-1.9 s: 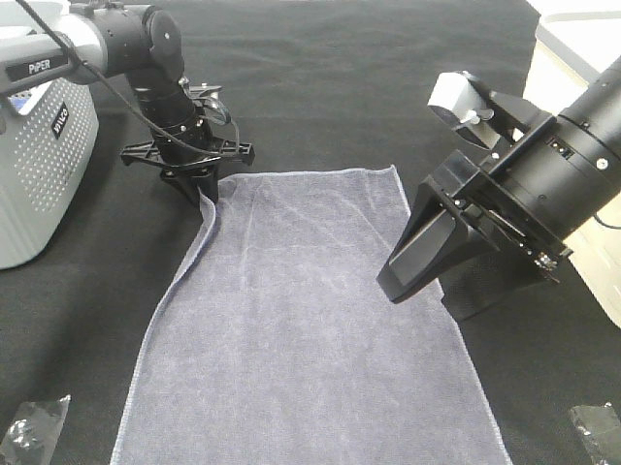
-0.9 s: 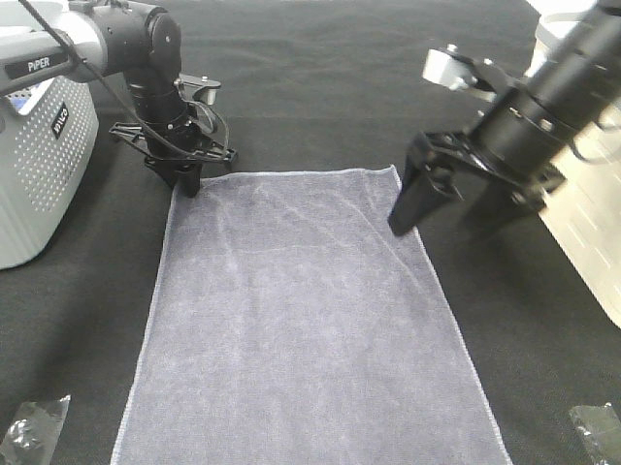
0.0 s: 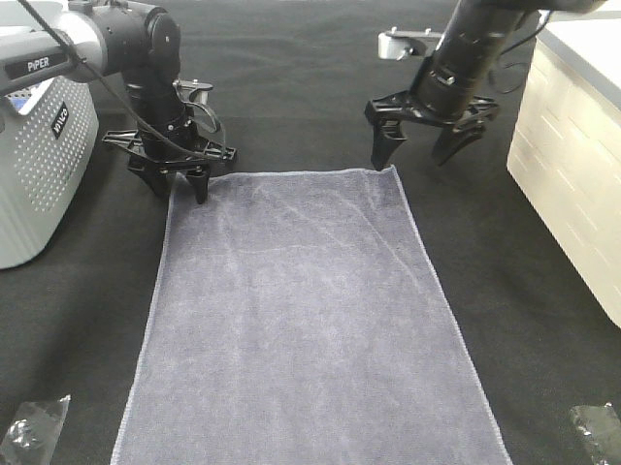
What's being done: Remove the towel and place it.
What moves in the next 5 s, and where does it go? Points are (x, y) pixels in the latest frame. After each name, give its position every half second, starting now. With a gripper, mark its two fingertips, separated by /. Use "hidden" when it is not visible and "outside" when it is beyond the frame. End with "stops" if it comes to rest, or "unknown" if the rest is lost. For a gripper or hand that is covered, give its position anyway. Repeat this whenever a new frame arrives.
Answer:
grey towel: (304, 336) (304, 336) (304, 336) (304, 336) (304, 336) (307, 330) (312, 313) (313, 300) stops
left gripper: (162, 197)/(201, 203) (167, 198)/(207, 203) (168, 196)/(209, 202) (176, 196)/(204, 200) (187, 196)/(196, 197) (197, 179)/(203, 179) (213, 131)/(219, 130) (231, 82)/(237, 81) (235, 92)/(241, 90) (238, 104)/(244, 102) (236, 122)/(242, 120)
right gripper: (378, 169)/(438, 163) (385, 166)/(443, 167) (377, 174)/(433, 175) (375, 184)/(413, 183) (378, 188)/(389, 185) (376, 147)/(383, 145) (370, 93)/(376, 91) (366, 54)/(372, 53) (370, 65)/(376, 64) (376, 75)/(381, 75) (385, 90)/(390, 90)

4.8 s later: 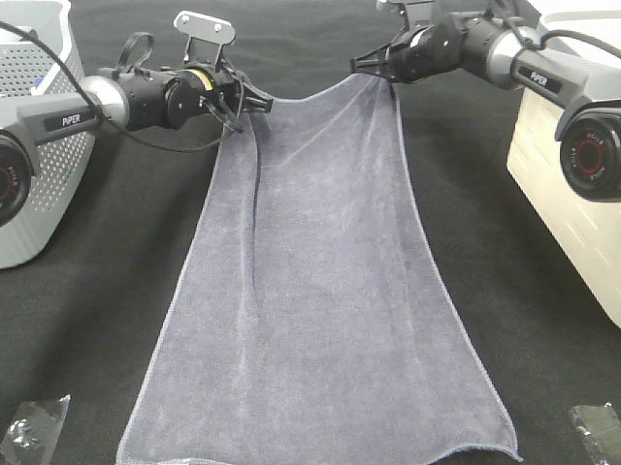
left gripper: (238, 117)/(244, 115) (234, 129)/(240, 127) (232, 132)/(238, 130) (233, 149)/(243, 142) (220, 123)/(242, 114) (164, 65)/(205, 70) (50, 23)/(126, 31) (0, 24)/(44, 34) outside outside outside
right gripper: (384, 79)/(390, 79) (386, 105)/(392, 105) (396, 110)/(402, 109) (392, 119)/(415, 117) (380, 111)/(434, 109) (377, 92)/(430, 92) outside outside outside outside outside

